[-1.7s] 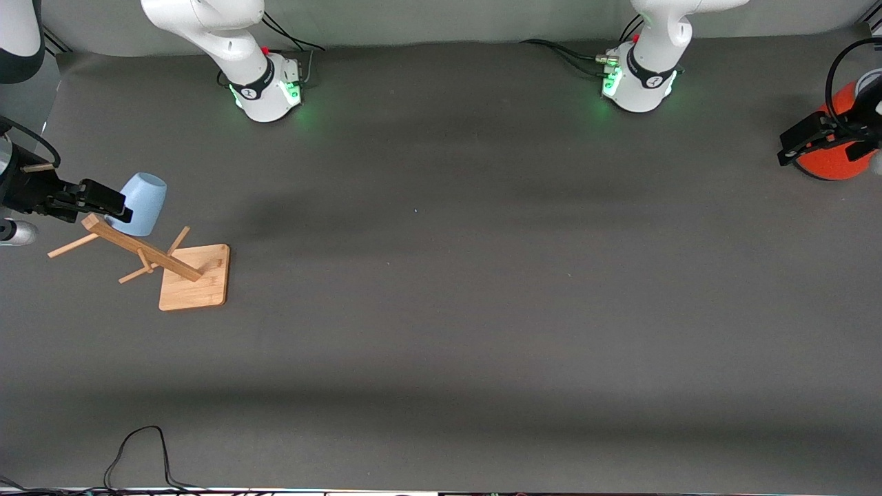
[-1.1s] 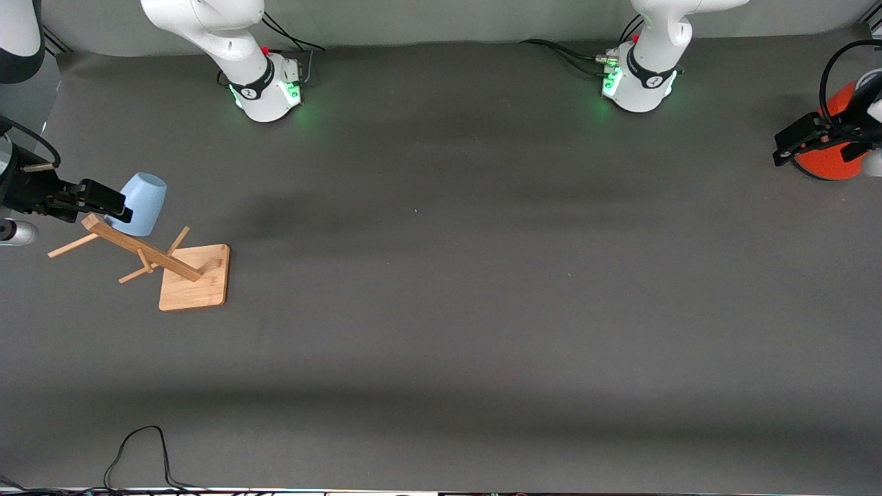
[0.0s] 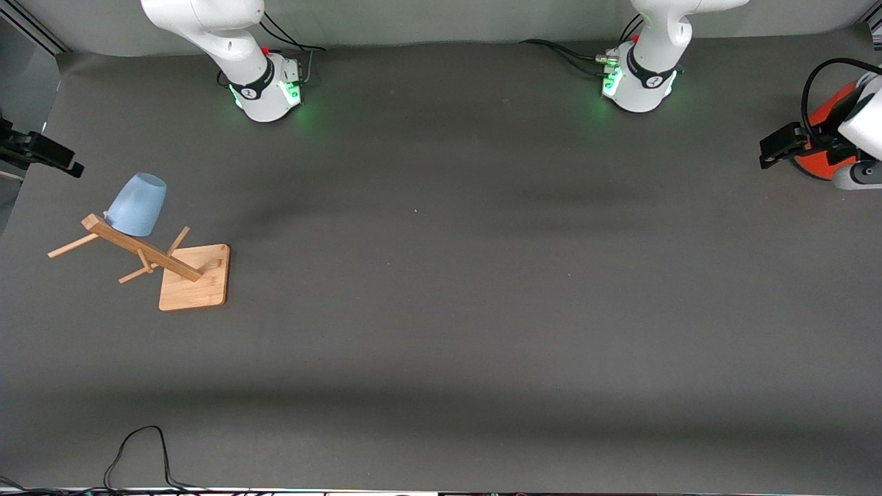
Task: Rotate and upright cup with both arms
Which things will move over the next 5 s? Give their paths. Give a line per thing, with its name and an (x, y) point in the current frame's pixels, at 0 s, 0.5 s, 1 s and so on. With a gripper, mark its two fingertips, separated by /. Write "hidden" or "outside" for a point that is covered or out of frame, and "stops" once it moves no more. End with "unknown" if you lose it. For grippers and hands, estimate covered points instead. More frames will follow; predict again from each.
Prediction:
light blue cup: (138, 204) (138, 204) (138, 204) (138, 204) (138, 203) (137, 202) (169, 177) (212, 146) (284, 140) (389, 166) (452, 188)
robot's left gripper: (765, 164)/(827, 161) (749, 176)/(807, 173) (722, 202)/(773, 201) (718, 214)/(768, 213) (720, 221)/(771, 220) (720, 221)/(771, 220) (720, 221)/(771, 220) (719, 221)/(771, 220) (710, 220)/(762, 220) stops
robot's right gripper: (35, 167)/(84, 174) (45, 166)/(82, 185) (72, 175)/(102, 199) (111, 196)/(139, 218) (126, 198)/(152, 219) (129, 200)/(151, 218) (133, 179)/(155, 197) (177, 140)/(199, 161) (272, 119)/(291, 146) (381, 153)/(396, 185) (452, 174)/(461, 204)

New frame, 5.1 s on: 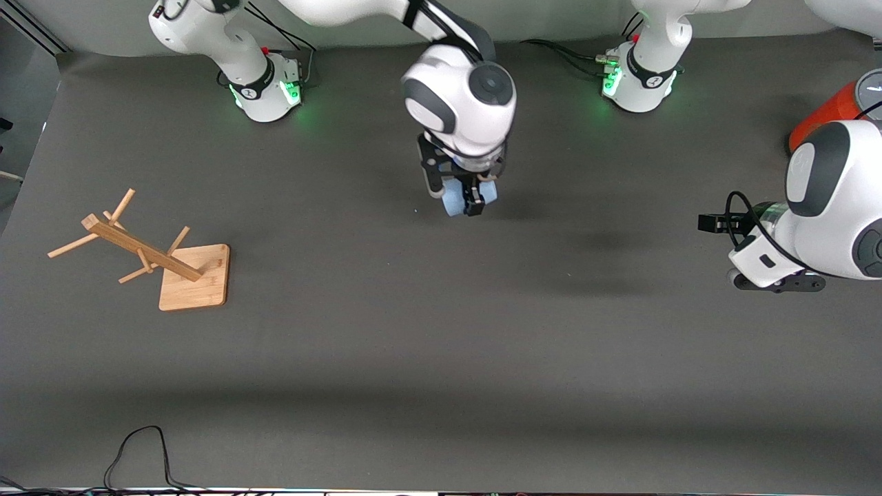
light blue cup: (469, 194) (475, 216) (477, 227) stops
robot's left gripper: (708, 220)/(758, 220) (699, 217)/(749, 218) (696, 216)/(747, 218) (696, 216)/(747, 218) (695, 216)/(746, 218) (694, 216)/(745, 218) (633, 204)/(683, 202) (550, 189)/(594, 182) (489, 190)/(522, 182) (460, 205)/(493, 197) (435, 224)/(469, 217)
robot's right gripper: (459, 181)/(467, 211) (467, 204)/(473, 231) (469, 213)/(473, 240) (468, 212)/(473, 244) (469, 206)/(475, 239) (419, 176)/(432, 216) (280, 181)/(310, 222) (132, 188)/(175, 217) (77, 208)/(128, 217) (58, 226)/(113, 225) (60, 233)/(114, 231)

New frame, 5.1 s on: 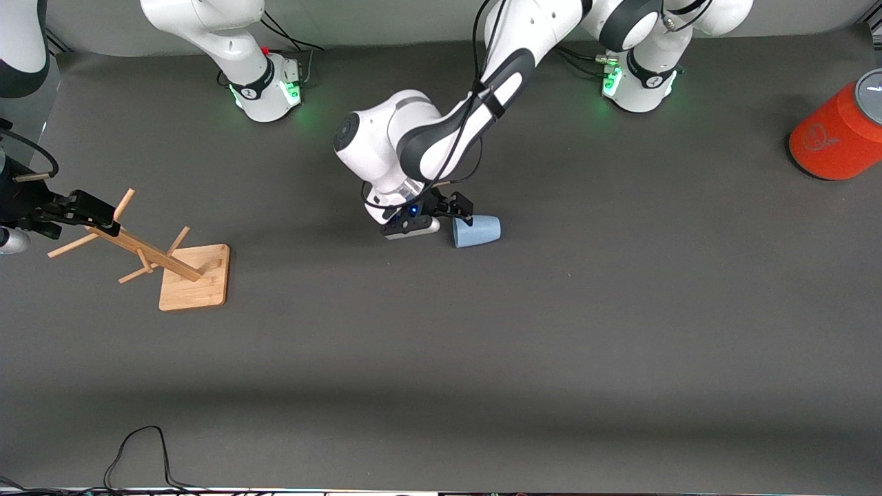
light blue cup: (477, 231) (477, 231) (477, 231) (478, 229) (480, 228) (495, 225) hidden (548, 214) (524, 245) (489, 246) (487, 241)
robot's left gripper: (435, 228)/(469, 222) (444, 232)/(473, 229) (452, 232)/(474, 233) (468, 233)/(472, 233) (480, 232)/(482, 232) (510, 227)/(512, 227) (565, 206)/(568, 206) (567, 219)/(570, 219) (541, 247)/(544, 247) (501, 249)/(504, 249) (500, 244)/(502, 244)

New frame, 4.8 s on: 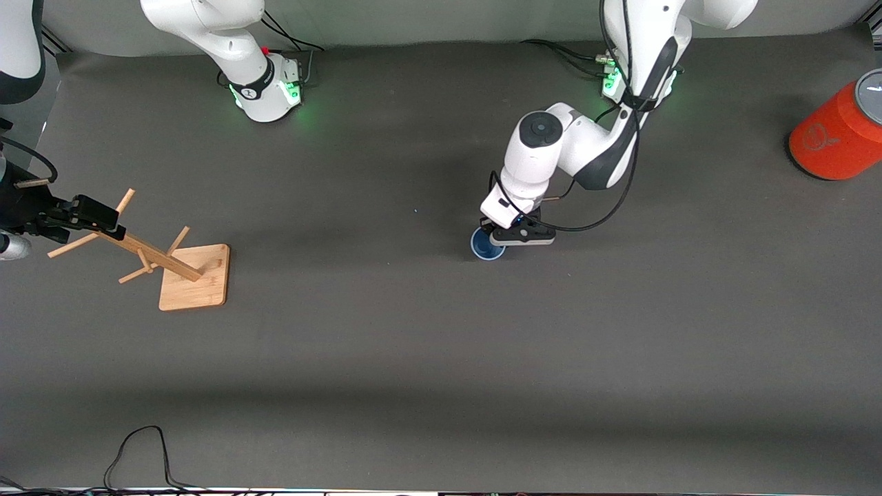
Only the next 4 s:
robot's left gripper: (500, 245)/(503, 245) (499, 244)/(503, 244) (488, 245)/(521, 243) (491, 249)/(529, 245) (497, 246)/(538, 241) (535, 250)/(580, 243) (642, 234)/(694, 228) (745, 192)/(802, 185) (763, 191)/(820, 184)

